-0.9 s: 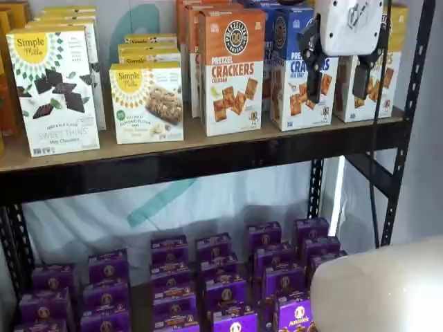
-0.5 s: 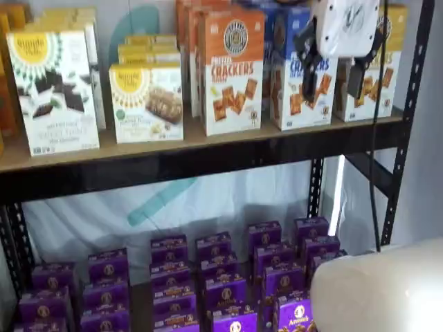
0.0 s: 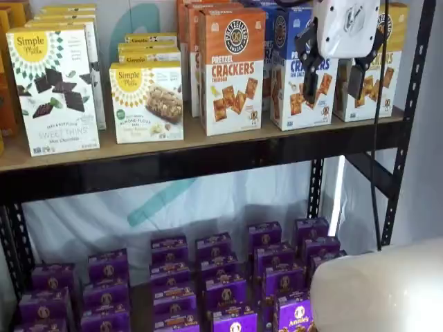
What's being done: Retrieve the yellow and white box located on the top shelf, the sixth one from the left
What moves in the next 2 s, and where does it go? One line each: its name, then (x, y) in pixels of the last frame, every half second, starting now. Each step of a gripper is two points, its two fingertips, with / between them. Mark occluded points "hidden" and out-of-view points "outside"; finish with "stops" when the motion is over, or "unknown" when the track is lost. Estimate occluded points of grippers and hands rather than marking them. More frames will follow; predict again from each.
white gripper with black fingers: (309, 101)/(354, 98) (321, 102)/(364, 94) (335, 96)/(374, 90) (350, 87)/(387, 84) (362, 81)/(397, 80)

